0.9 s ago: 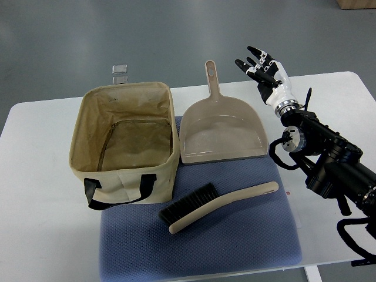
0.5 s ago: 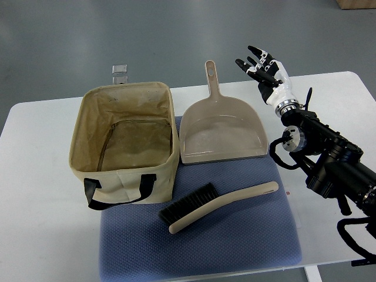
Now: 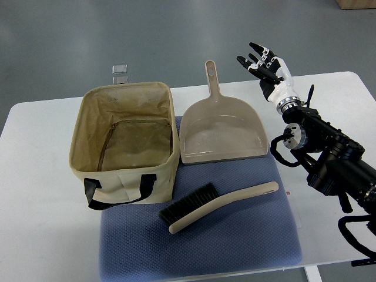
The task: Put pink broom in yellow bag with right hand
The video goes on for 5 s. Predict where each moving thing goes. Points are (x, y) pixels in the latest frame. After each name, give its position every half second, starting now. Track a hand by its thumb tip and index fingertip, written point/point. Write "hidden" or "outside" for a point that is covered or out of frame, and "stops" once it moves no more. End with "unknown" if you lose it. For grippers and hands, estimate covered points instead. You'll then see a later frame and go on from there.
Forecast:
pink hand broom with black bristles: (214, 204) (214, 204) (214, 204) (214, 204) (214, 204) (214, 204) (214, 204) (212, 205) (217, 209) (248, 155) (234, 96)
black and white robot hand: (249, 69)/(238, 58) (245, 72)/(234, 61) (239, 117)/(224, 101) (233, 163)/(213, 141) (244, 186)/(221, 168) (251, 201)/(226, 186) (249, 201)/(227, 189) (241, 194)/(227, 187) (247, 188)/(234, 183) (282, 139)/(270, 133) (272, 79)/(259, 71)

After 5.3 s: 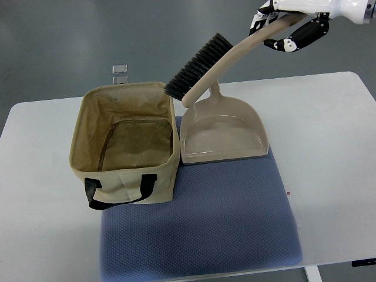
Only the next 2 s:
pink hand broom with black bristles: (224, 60) (178, 92) (132, 125) (129, 134) (135, 141)
black and white robot hand: (264, 42)/(251, 33) (215, 72)/(202, 65) (165, 103)/(153, 97) (170, 106)/(151, 91) (209, 66)/(203, 38)

